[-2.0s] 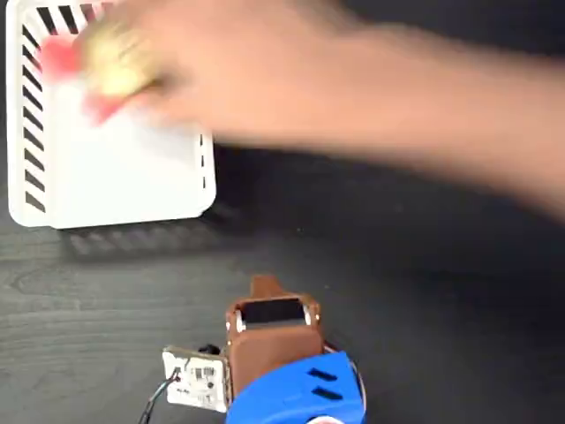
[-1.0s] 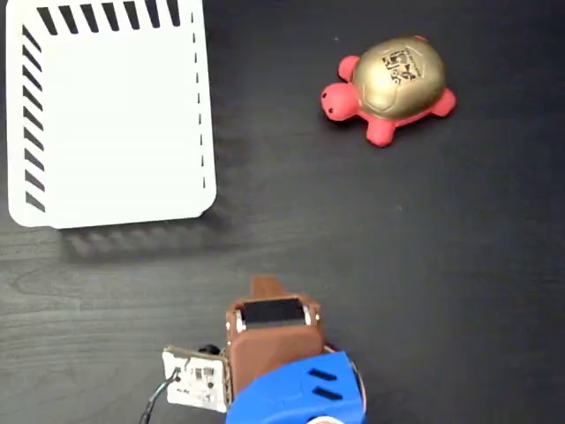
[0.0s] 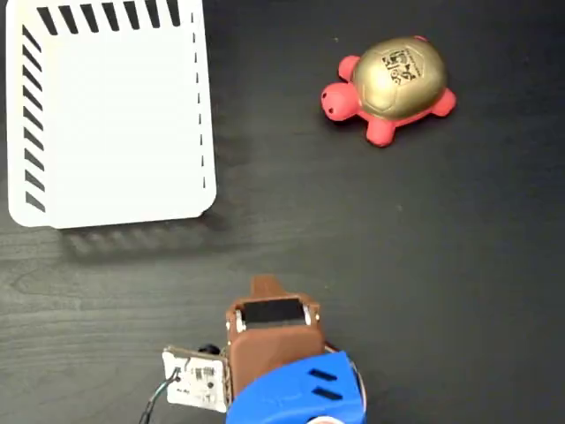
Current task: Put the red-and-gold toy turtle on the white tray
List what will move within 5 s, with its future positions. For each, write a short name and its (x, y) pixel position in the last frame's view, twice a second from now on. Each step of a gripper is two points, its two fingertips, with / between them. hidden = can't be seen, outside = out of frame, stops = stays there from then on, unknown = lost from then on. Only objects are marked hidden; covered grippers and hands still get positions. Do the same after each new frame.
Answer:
robot gripper: (267, 287)/(264, 277) (267, 287)/(264, 277) (267, 287)/(264, 277) (266, 287)/(263, 277) (265, 287)/(262, 277) (262, 285)/(259, 275) (285, 201)/(281, 189) (320, 159)/(314, 130) (359, 136)/(349, 83) (398, 112)/(384, 36) (405, 109)/(389, 36)

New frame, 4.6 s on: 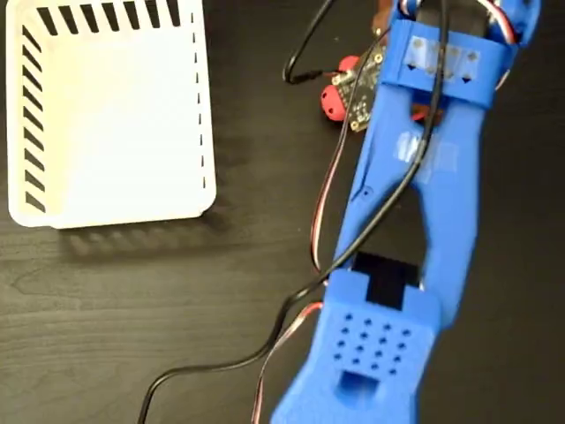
red-and-gold toy turtle: (391, 87) (391, 87) (392, 86) (400, 71) (392, 57) (273, 51) (155, 72) (118, 103) (106, 114) (109, 110) (116, 102)
robot gripper: (406, 108)/(391, 26) (404, 110)/(389, 38) (403, 110)/(388, 46) (410, 99)/(395, 37) (400, 88)/(386, 27) (283, 81)/(267, 20) (168, 101)/(145, 41) (131, 131)/(102, 72) (121, 142)/(83, 65) (138, 140)/(107, 73) (166, 133)/(147, 87)

